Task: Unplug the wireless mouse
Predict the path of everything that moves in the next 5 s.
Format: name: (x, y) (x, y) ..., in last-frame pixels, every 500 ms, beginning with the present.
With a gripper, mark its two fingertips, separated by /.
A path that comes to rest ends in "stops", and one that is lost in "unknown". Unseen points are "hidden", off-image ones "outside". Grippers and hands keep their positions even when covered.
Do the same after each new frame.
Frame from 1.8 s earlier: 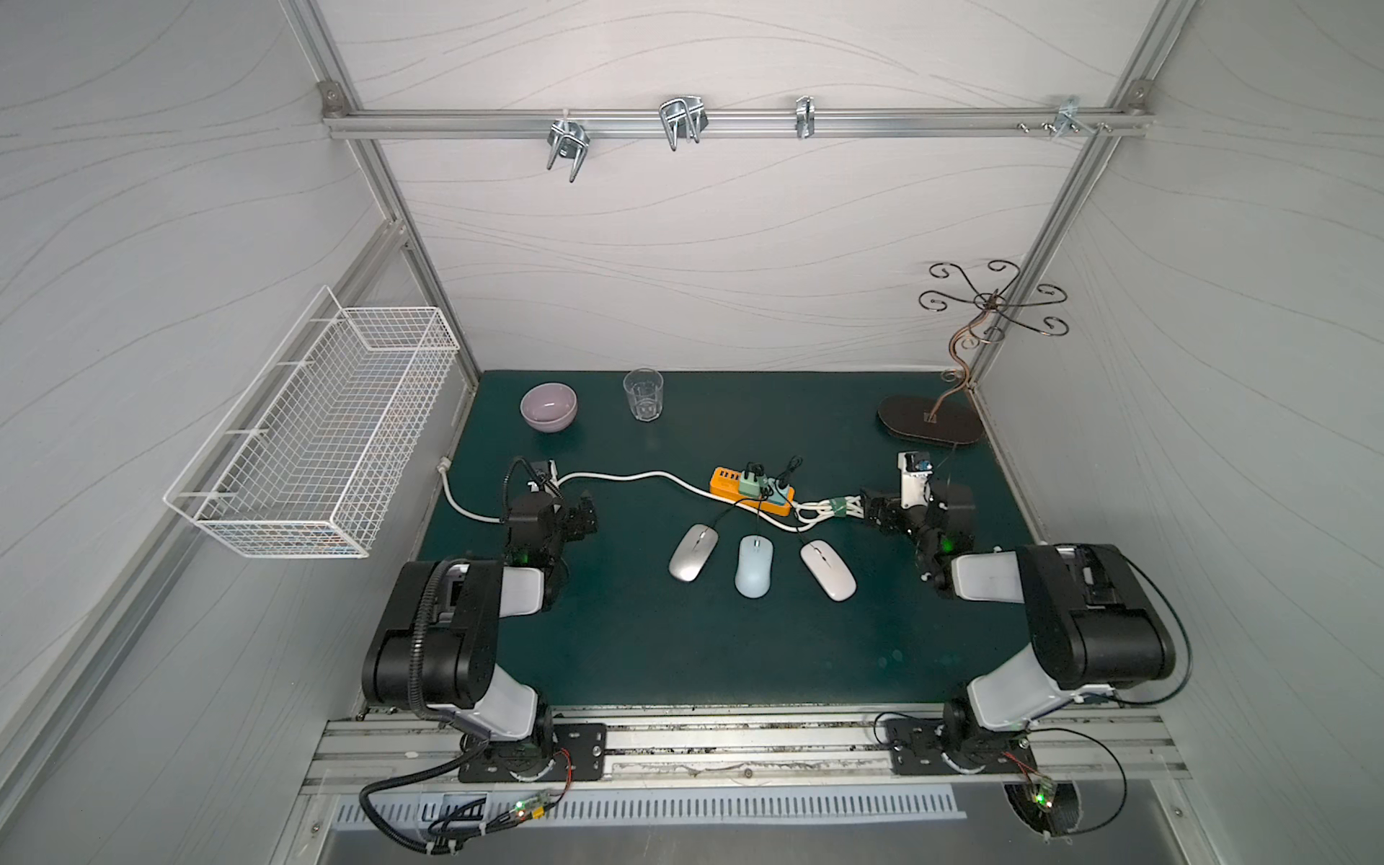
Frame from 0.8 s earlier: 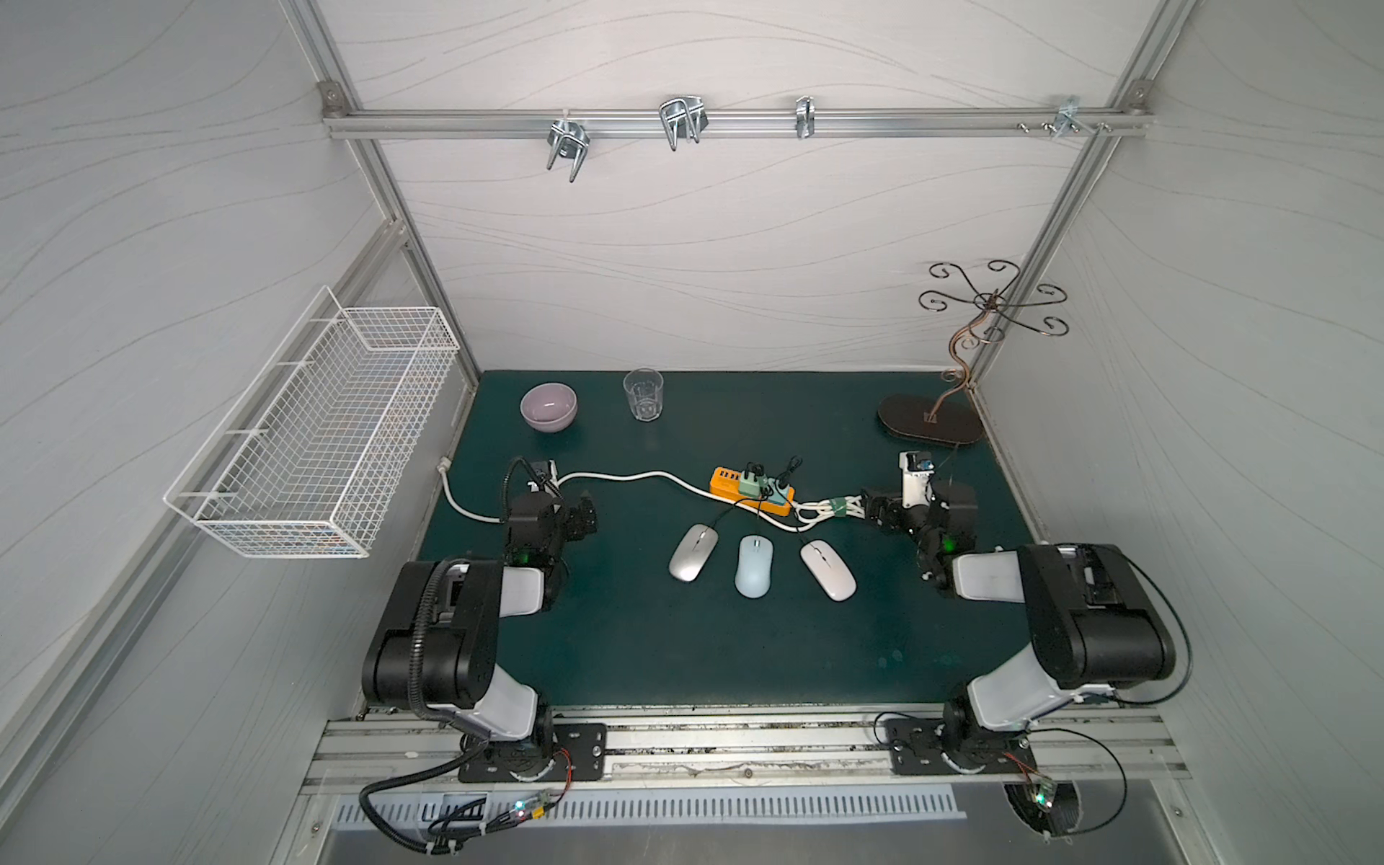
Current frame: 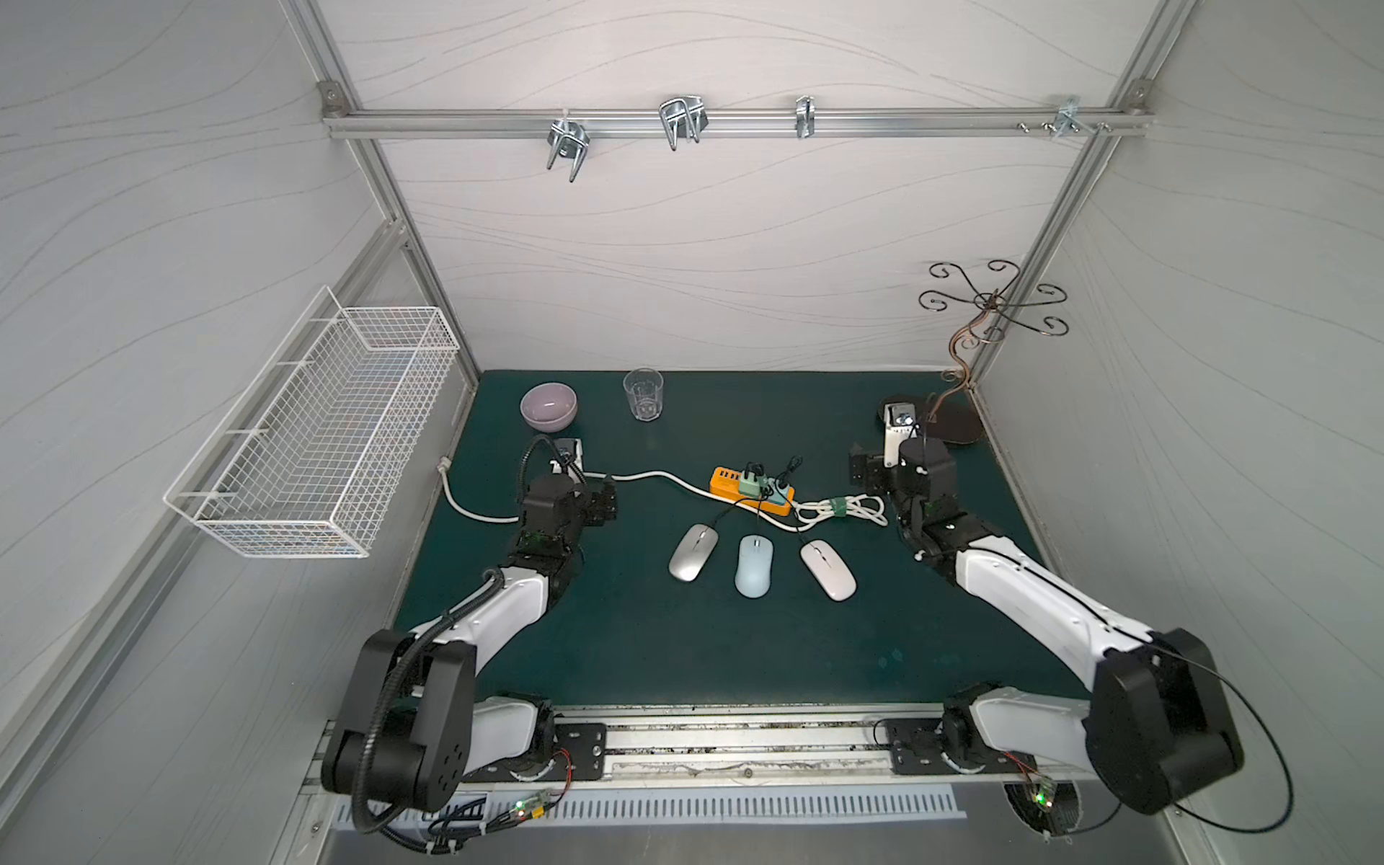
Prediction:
left gripper: (588, 480)/(612, 480) (653, 493)/(677, 502) (684, 531)/(709, 545) (685, 543)/(715, 561) (683, 545)/(714, 562) (683, 545)/(716, 562) (685, 545)/(716, 561) (685, 541)/(713, 557) (683, 534)/(709, 551) stops
right gripper: (850, 476)/(852, 454) (843, 508)/(845, 487) (830, 525)/(832, 503) (828, 533)/(830, 511) (827, 537)/(829, 515) (828, 538)/(830, 515) (828, 538)/(830, 515) (815, 538)/(817, 515) (794, 536)/(796, 515) (759, 530)/(761, 508) (730, 515)/(732, 497)

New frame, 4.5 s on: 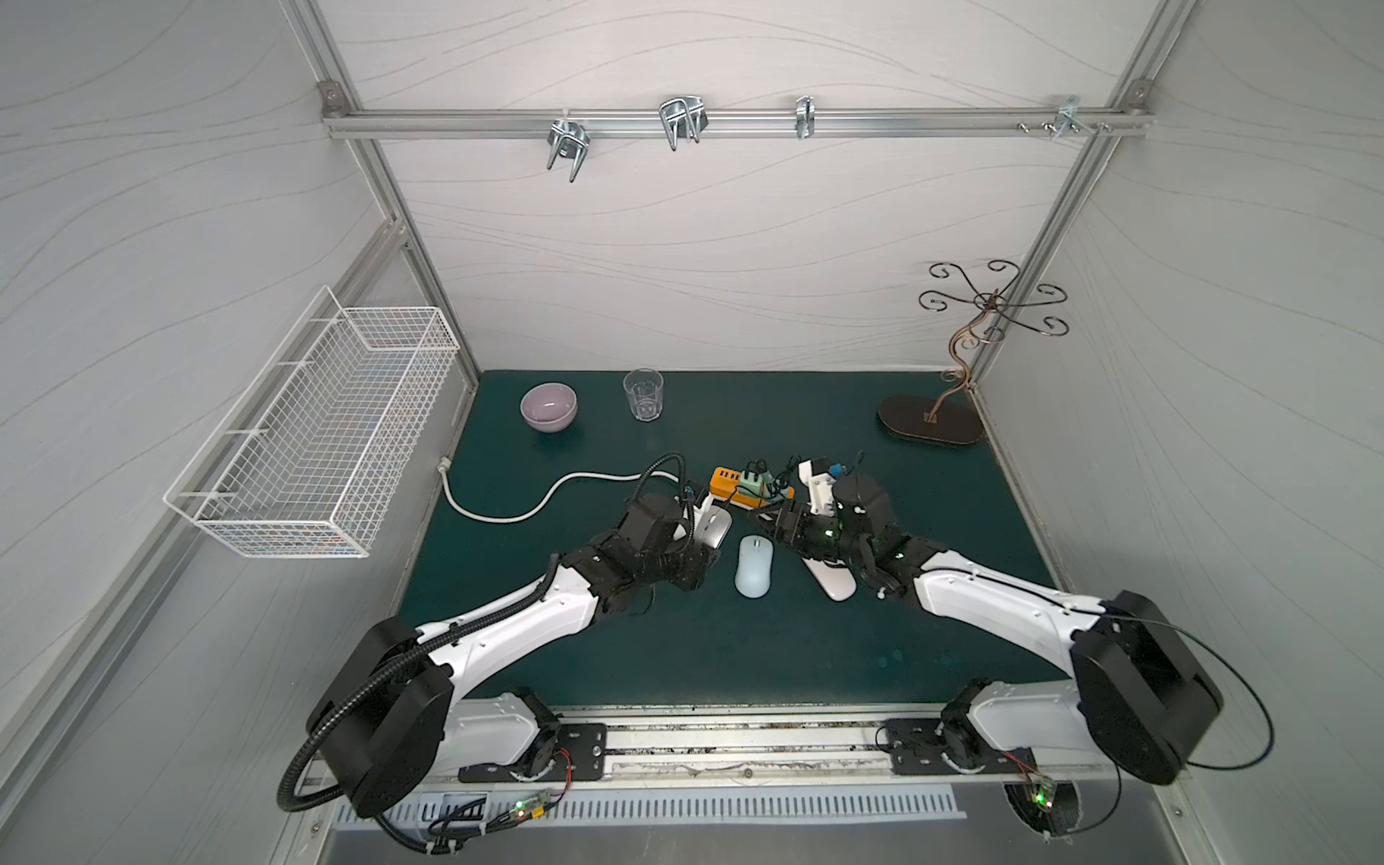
right gripper: (759, 530)/(761, 508) (730, 515)/(732, 497) (722, 511)/(725, 496) (720, 508)/(722, 497) (718, 506)/(720, 497) (716, 508)/(718, 500) stops

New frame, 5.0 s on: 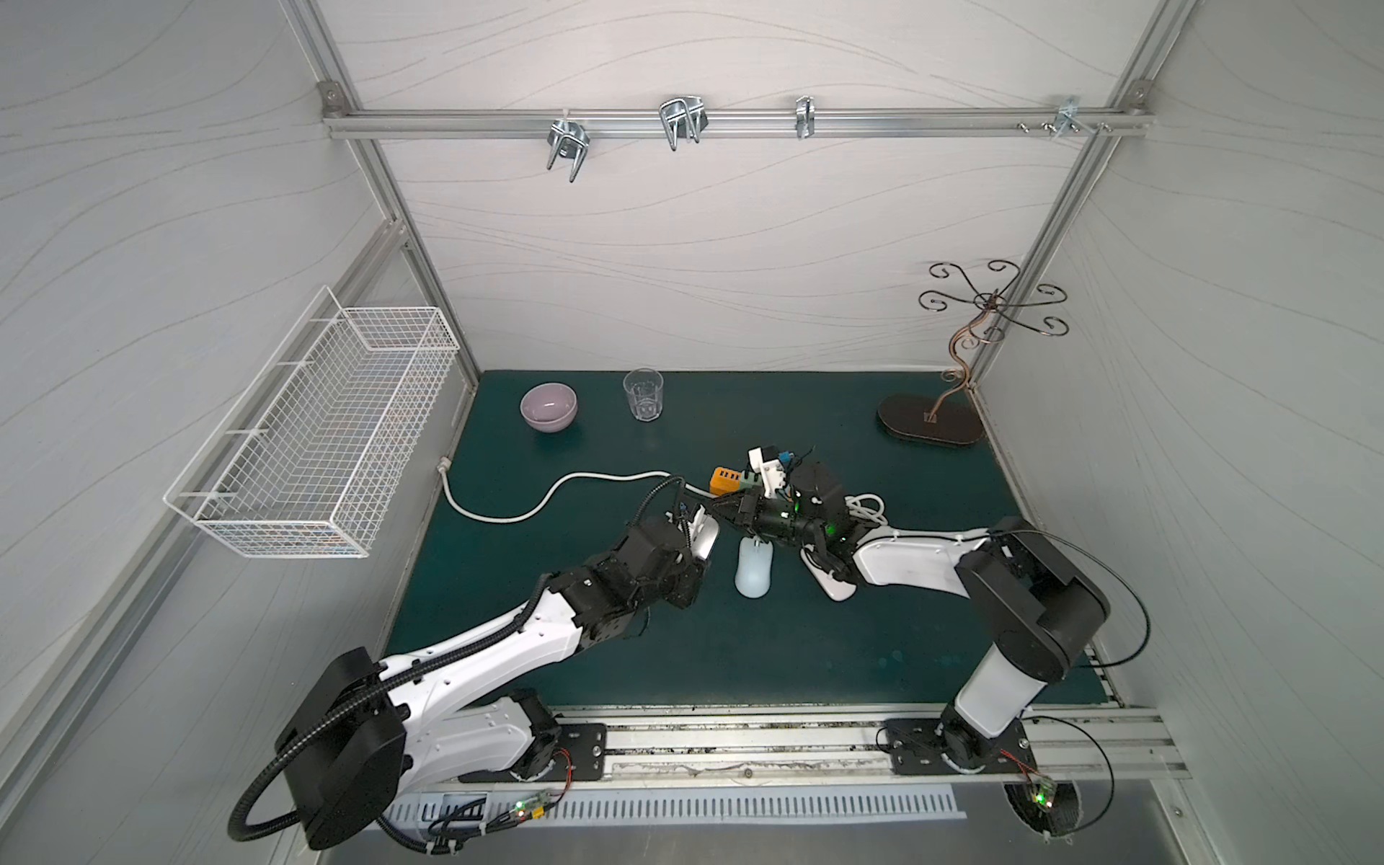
silver wireless mouse: (694, 541) (696, 541) (698, 541) (700, 546) (697, 549) (694, 551) (692, 551) (697, 569) (702, 590) (708, 612) (680, 582)
black charging cable: (735, 497) (735, 497) (735, 497) (735, 499) (733, 502) (731, 504) (729, 500) (735, 491) (742, 480) (749, 469) (742, 469)
left gripper: (681, 538)/(705, 560) (683, 538)/(707, 560) (685, 538)/(709, 560) (687, 542)/(713, 565) (684, 545)/(710, 569) (681, 547)/(707, 571) (679, 547)/(705, 569) (684, 563)/(708, 585) (689, 583)/(713, 606) (695, 604)/(717, 627) (667, 578)/(694, 595)
right gripper: (707, 510)/(709, 502) (708, 511)/(710, 503) (709, 512)/(711, 504) (711, 516)/(713, 507) (708, 519)/(710, 510) (704, 521)/(706, 513) (699, 516)/(701, 507) (707, 498)/(709, 489) (717, 477)/(719, 468) (727, 456)/(729, 447) (717, 459)/(719, 450)

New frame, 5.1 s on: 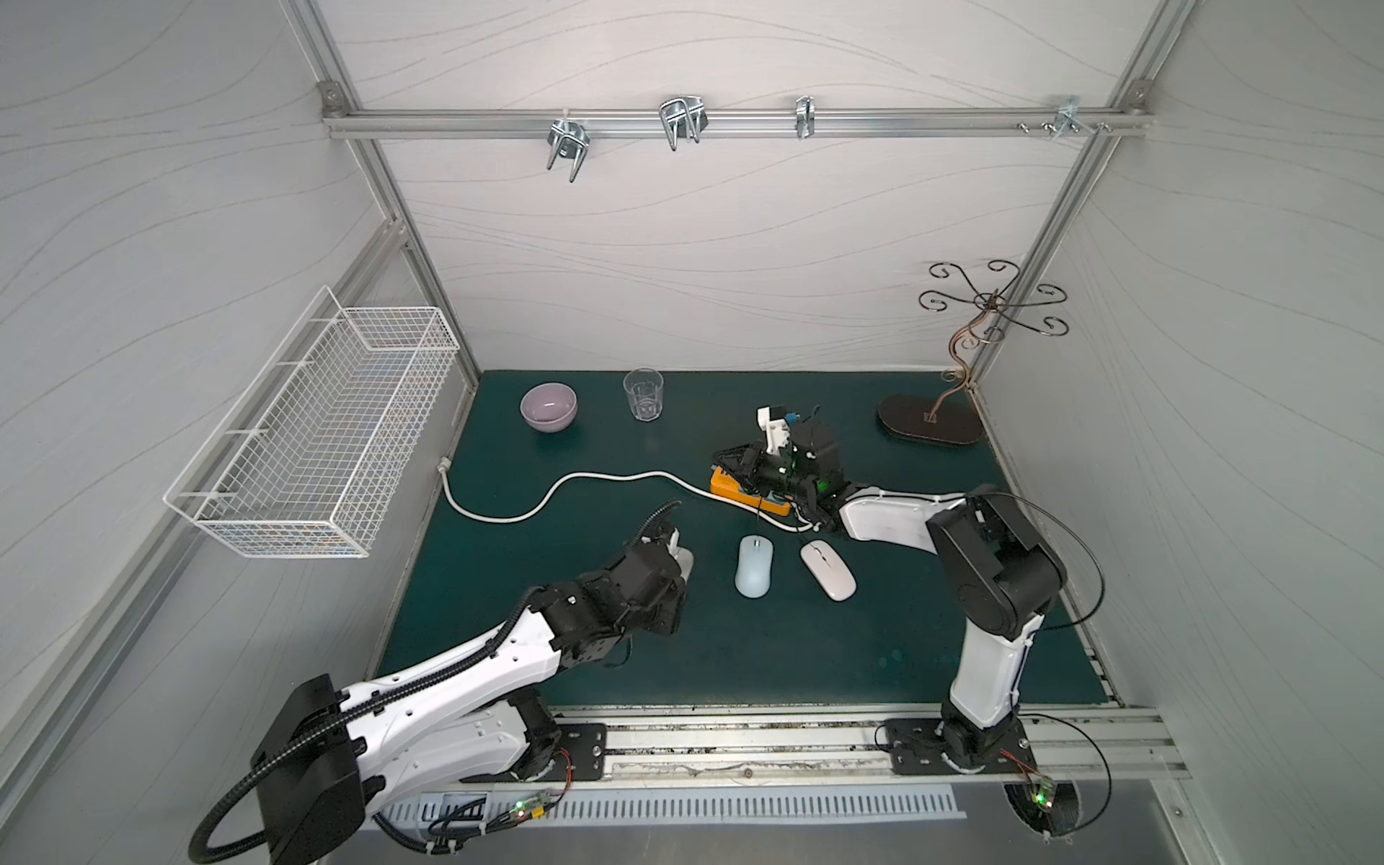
silver wireless mouse: (672, 573) (631, 573) (599, 573) (588, 573) (588, 573) (588, 573) (588, 573) (588, 573) (582, 572) hidden hidden
black charging cable: (740, 469) (730, 485) (724, 496) stops
left gripper: (660, 571)/(688, 586) (618, 565)/(649, 575) (586, 564)/(619, 570) (575, 565)/(612, 570) (580, 555)/(621, 560) (602, 530)/(642, 534) (623, 518)/(662, 525) (627, 523)/(665, 533) (612, 535)/(648, 542) (603, 537)/(641, 545) (625, 538)/(664, 547)
right gripper: (714, 461)/(716, 452) (705, 489)/(708, 480) (701, 507)/(704, 498) (706, 507)/(708, 498) (709, 506)/(712, 497) (708, 506)/(710, 497) (710, 507)/(713, 493) (718, 507)/(720, 487) (731, 509)/(733, 487) (741, 513)/(743, 490) (763, 519)/(765, 496)

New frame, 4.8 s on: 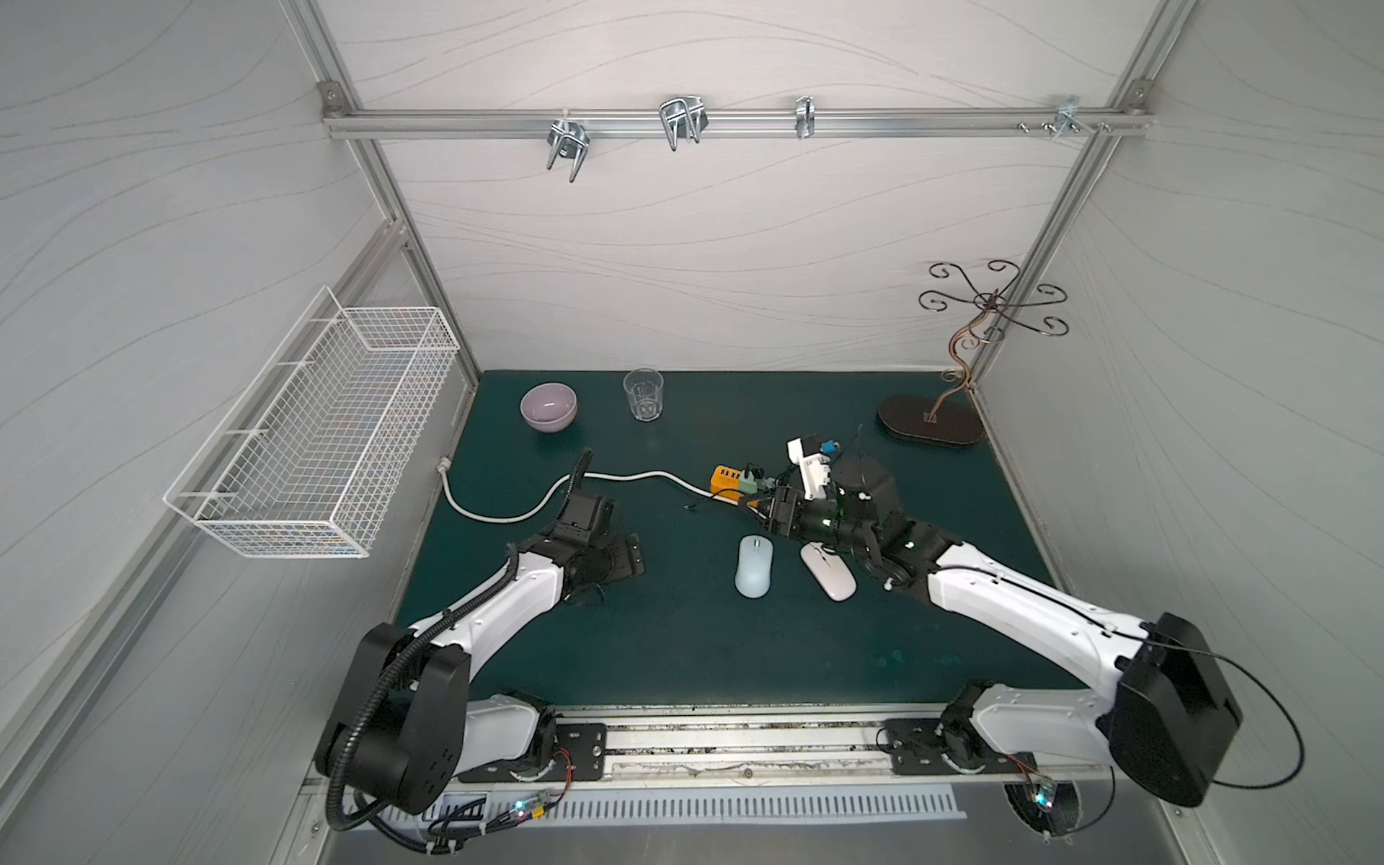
light blue wireless mouse: (752, 567) (752, 567) (752, 567) (754, 566) (755, 565) (757, 564) (745, 558) (733, 551) (731, 541) stops
left gripper: (601, 536)/(640, 545) (661, 541)/(700, 551) (720, 545)/(761, 558) (744, 549)/(783, 563) (744, 552)/(780, 567) (744, 556)/(776, 571) (731, 551)/(761, 567) (718, 546)/(745, 563) (716, 537)/(742, 556) stops
right gripper: (746, 515)/(748, 491) (788, 525)/(791, 503) (831, 536)/(835, 514) (848, 542)/(852, 520) (848, 545)/(852, 523) (848, 547)/(852, 525) (813, 537)/(817, 517) (779, 527)/(781, 508) (759, 521)/(761, 503) (750, 516)/(752, 502) (748, 512)/(750, 502)

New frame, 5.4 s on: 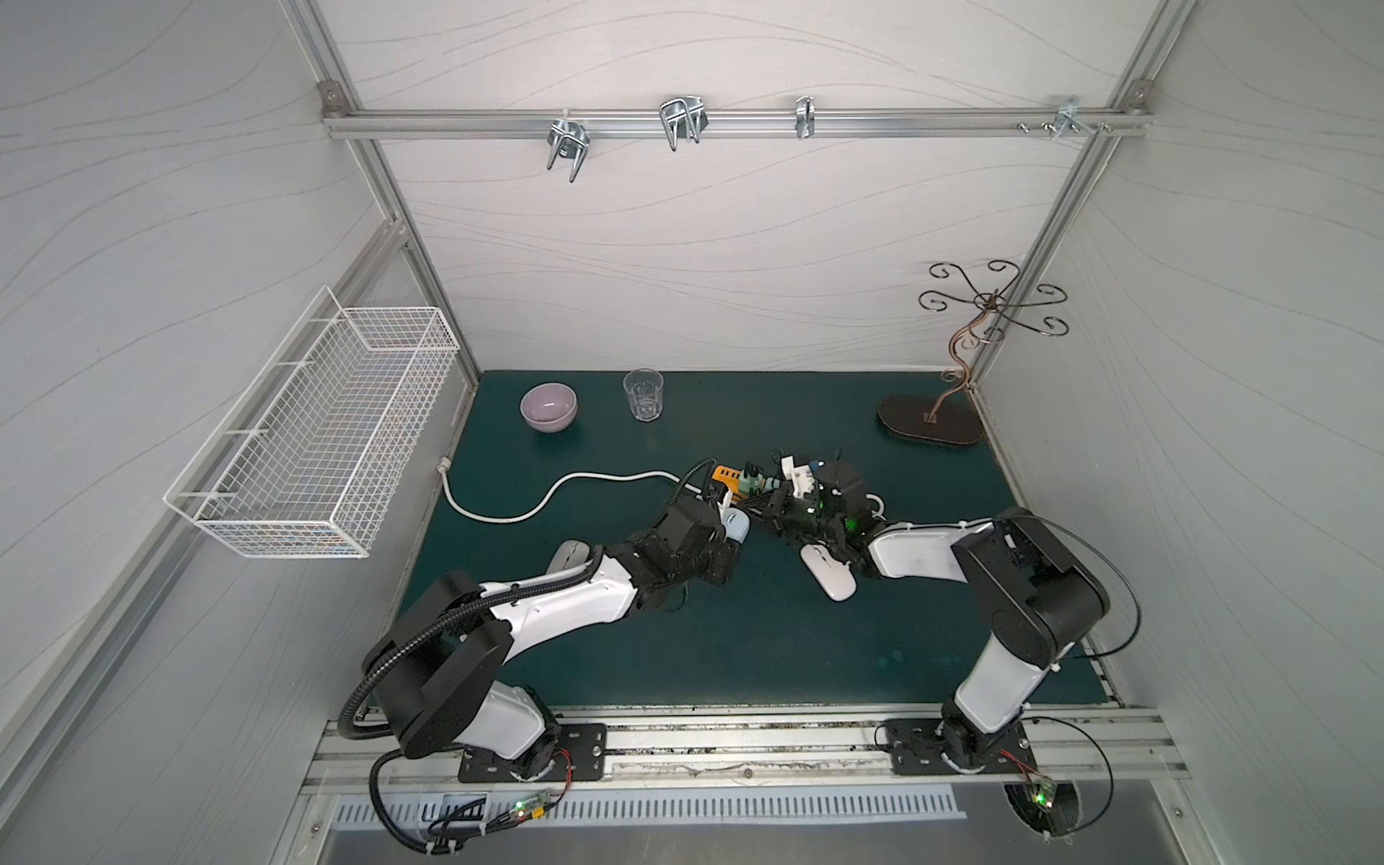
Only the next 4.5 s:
light blue wireless mouse: (727, 532) (722, 538) (712, 556) (688, 564) hidden (631, 573) stops
left gripper: (712, 528)/(737, 547) (707, 534)/(733, 554) (696, 549)/(722, 567) (675, 556)/(707, 567) (634, 547)/(664, 556) (619, 560)/(653, 569) (616, 560)/(653, 567) (614, 562)/(651, 569) (614, 555)/(652, 561) (616, 543)/(655, 549)

